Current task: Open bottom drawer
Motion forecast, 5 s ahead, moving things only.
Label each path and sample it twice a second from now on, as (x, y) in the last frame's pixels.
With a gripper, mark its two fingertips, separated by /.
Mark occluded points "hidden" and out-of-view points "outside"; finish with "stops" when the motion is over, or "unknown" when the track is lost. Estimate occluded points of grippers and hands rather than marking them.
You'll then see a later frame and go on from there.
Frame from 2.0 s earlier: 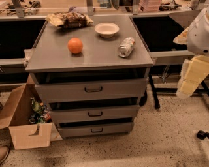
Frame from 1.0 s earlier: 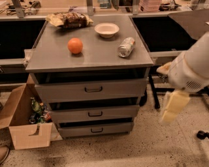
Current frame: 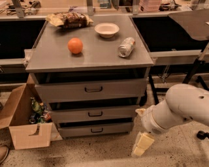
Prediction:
robot gripper with yellow fingers: (136, 111)/(134, 156) (131, 115)/(130, 157) (122, 121)/(121, 159) (117, 115)/(114, 149) (112, 112)/(107, 141) (113, 114)/(109, 143) (115, 118)/(110, 147) (115, 119)/(110, 147) (115, 121)/(110, 146) (114, 120)/(110, 146) (113, 120)/(108, 145)

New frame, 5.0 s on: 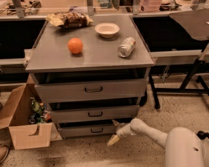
robot gripper with yellow fingers: (113, 120)/(108, 145) (111, 120)/(106, 141) (109, 121)/(106, 135) (108, 125)/(106, 132) (107, 129)/(106, 134) (107, 129)/(106, 134) (107, 129)/(106, 134) (108, 124)/(106, 137) (112, 120)/(107, 143) (111, 120)/(107, 144) (110, 122)/(107, 145)

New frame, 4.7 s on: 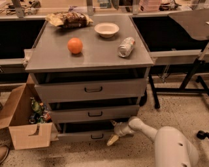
grey drawer with black handle: (96, 131) (96, 131) (96, 133) (96, 136) (96, 139) (96, 139) stops
robot gripper with yellow fingers: (111, 121)/(108, 145) (109, 123)/(107, 145) (108, 130)/(107, 143) (107, 138)/(107, 143) (107, 145)/(107, 150) (107, 145)/(107, 151) (107, 146)/(107, 151) (107, 147)/(107, 153) (107, 147)/(106, 158) (110, 140)/(109, 164) (110, 141)/(109, 166)

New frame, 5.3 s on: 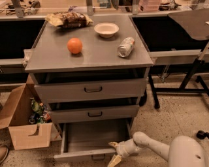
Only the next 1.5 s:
grey drawer with black handle: (97, 141) (97, 144) (97, 146) (98, 147)
robot gripper with yellow fingers: (109, 144)/(108, 166) (109, 153)/(108, 165) (109, 159)/(110, 165) (109, 160)/(111, 166)

